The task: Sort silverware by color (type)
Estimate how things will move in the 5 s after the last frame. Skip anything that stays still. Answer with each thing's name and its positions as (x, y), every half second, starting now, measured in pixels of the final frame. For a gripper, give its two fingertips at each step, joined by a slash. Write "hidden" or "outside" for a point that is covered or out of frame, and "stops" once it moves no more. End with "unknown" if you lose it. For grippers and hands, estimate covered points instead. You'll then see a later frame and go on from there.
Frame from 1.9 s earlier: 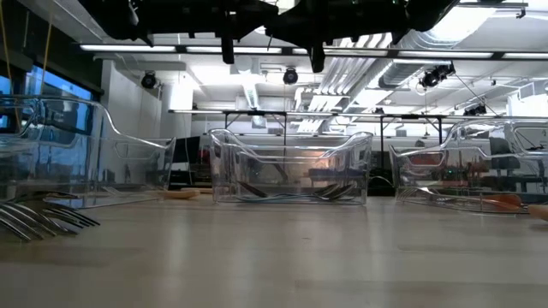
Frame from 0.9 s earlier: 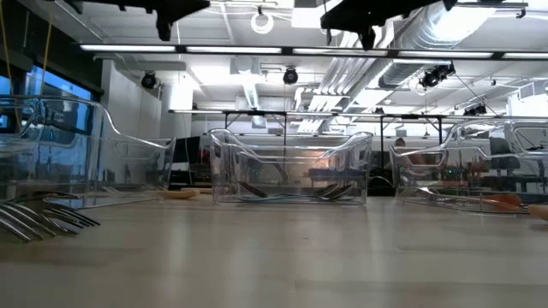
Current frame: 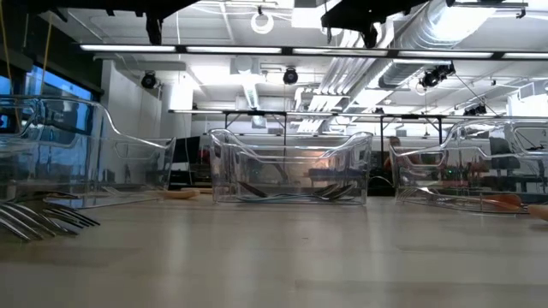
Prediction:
silver metal fork: (327, 15) (306, 101) (312, 166) (316, 191) (314, 192) stops
robot's right gripper: (322, 24)/(322, 25) (299, 100)/(299, 100) (313, 180)/(313, 180) (313, 192)/(314, 193) (315, 191)/(317, 192) (297, 144)/(301, 147) (312, 102)/(315, 113) (322, 31)/(323, 50) (337, 12)/(332, 33) (335, 8)/(331, 30) outside/(333, 26)

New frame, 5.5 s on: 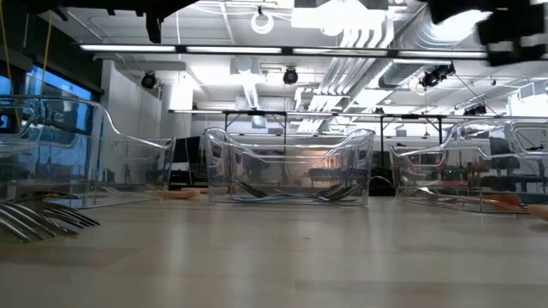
silver metal fork: hidden hidden hidden hidden hidden hidden (543, 21) (402, 36) (303, 37) (287, 43) (287, 50)
robot's left gripper: outside outside outside outside outside outside outside (202, 3)/(202, 2) outside outside outside
robot's right gripper: outside/(488, 37) outside outside outside outside outside outside (404, 32)/(404, 32) (290, 28)/(290, 28) (286, 33)/(286, 33) (286, 32)/(286, 32)

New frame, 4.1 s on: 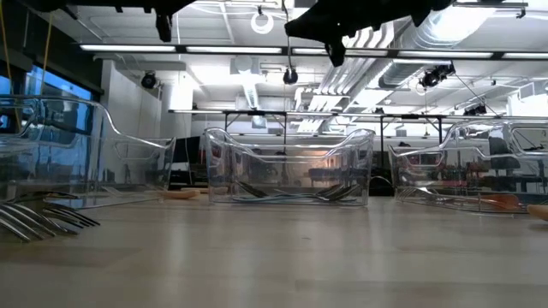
silver metal fork: (288, 37) (287, 44) (287, 52) (289, 92) (294, 157) (297, 183) (298, 188) (299, 192) stops
robot's right gripper: (287, 30)/(287, 30) (286, 33)/(286, 33) (286, 31)/(286, 31) (286, 88)/(286, 88) (289, 162)/(289, 162) (290, 178)/(290, 178) (290, 180)/(290, 180) (288, 182)/(289, 182) (285, 176)/(291, 177) (289, 129)/(295, 137) (303, 34)/(306, 51)

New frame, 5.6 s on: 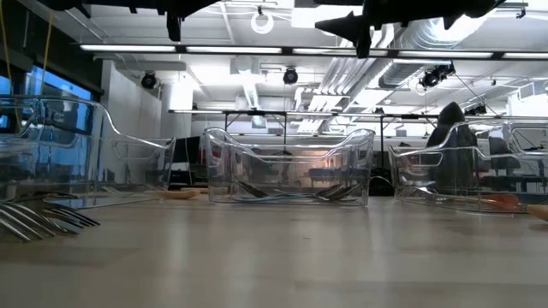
silver metal fork: (178, 192) (178, 192) (178, 192) (178, 192) (178, 192) (178, 192) (168, 188) (163, 155) (184, 86) (214, 25) (215, 24)
robot's left gripper: outside (223, 19)/(224, 17) (200, 106)/(207, 102) (193, 158)/(199, 156) (187, 182)/(191, 182) (185, 195)/(187, 196) (174, 189)/(174, 189) (148, 162)/(148, 162) (193, 81)/(193, 81) (217, 20)/(217, 20) (219, 17)/(219, 17)
robot's right gripper: (314, 3)/(314, 23) (314, 1)/(314, 21) (314, 2)/(314, 22) (314, 2)/(314, 22) (313, 12)/(316, 30) (313, 14)/(316, 33) (313, 14)/(316, 34) (313, 14)/(316, 33) (314, 12)/(316, 31) (313, 1)/(314, 21) outside/(314, 19)

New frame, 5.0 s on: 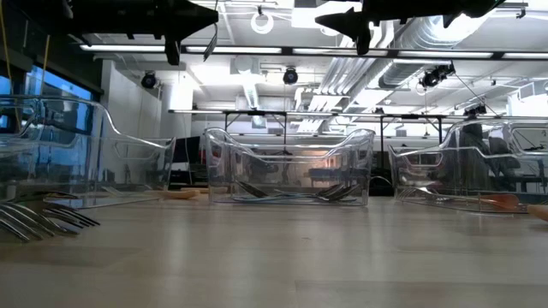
silver metal fork: (215, 24) (234, 34) (264, 40) (264, 43) (282, 44) (316, 47) (330, 51) (323, 57) (306, 77) (299, 144) (297, 179)
robot's left gripper: (219, 17)/(219, 17) (242, 29)/(242, 29) (269, 35)/(269, 35) (269, 37)/(269, 37) (256, 52)/(258, 42) outside outside outside outside stops
robot's right gripper: outside/(314, 19) (292, 5)/(294, 26) (260, 11)/(265, 30) (264, 26)/(264, 28) (272, 34)/(272, 34) (316, 46)/(316, 46) (323, 46)/(323, 46) (321, 43)/(321, 43) (299, 76)/(299, 76) (286, 149)/(286, 149) (289, 171)/(290, 171)

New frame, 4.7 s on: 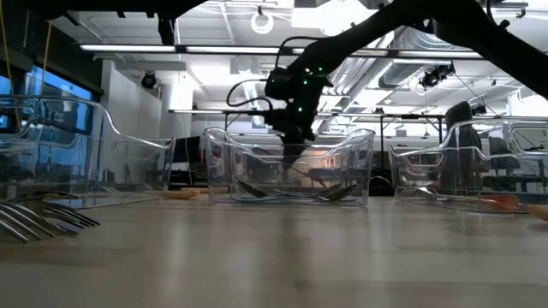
silver metal fork: (296, 170) (297, 185) (298, 193) stops
robot's left gripper: outside outside outside outside outside outside outside outside outside (215, 3)/(215, 3) (215, 5)/(215, 5)
robot's right gripper: (287, 167)/(287, 167) (288, 171)/(289, 171) (283, 166)/(287, 167) (307, 118)/(310, 122) (343, 53)/(345, 67) (350, 3)/(345, 18) (350, 3)/(346, 18) (349, 4)/(346, 22) outside/(487, 24) outside outside

